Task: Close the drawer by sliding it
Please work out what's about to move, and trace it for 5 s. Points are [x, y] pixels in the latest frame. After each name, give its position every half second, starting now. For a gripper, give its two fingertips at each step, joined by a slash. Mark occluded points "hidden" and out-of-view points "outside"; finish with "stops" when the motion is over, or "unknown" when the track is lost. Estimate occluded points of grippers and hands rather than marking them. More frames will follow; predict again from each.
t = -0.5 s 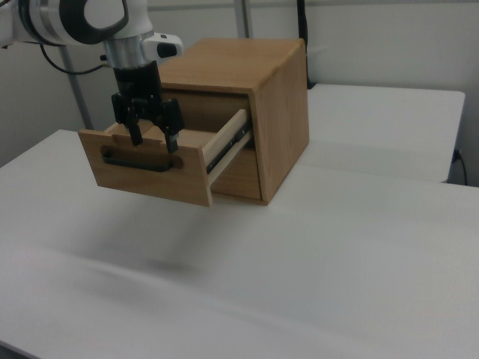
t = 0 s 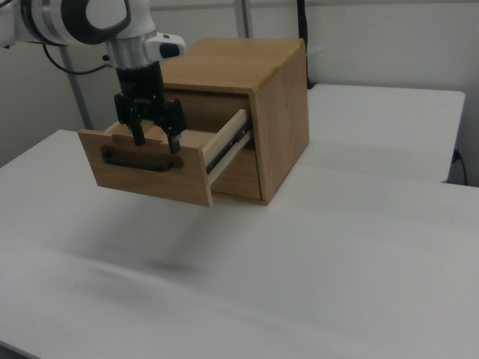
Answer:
gripper: [175, 152]/[143, 145] [179, 152]/[147, 145] [182, 152]/[150, 144] [182, 152]/[150, 144] [184, 153]/[152, 145] [185, 154]/[154, 145] [185, 154]/[154, 145] [187, 154]/[156, 146] [187, 156]/[156, 148] [176, 154]/[155, 149] [134, 164]/[131, 163]

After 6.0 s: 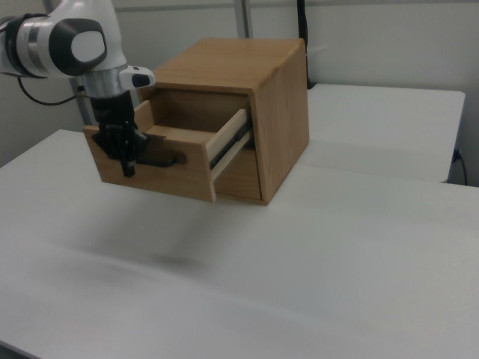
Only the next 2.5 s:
wooden drawer with black handle: [175, 146] [190, 131] [203, 119] [214, 109] stops
gripper: [131, 175]/[131, 175] [149, 155]/[149, 155] [171, 138]/[170, 138] [182, 132]/[182, 132] [185, 132]/[185, 132] [178, 147]/[174, 145]

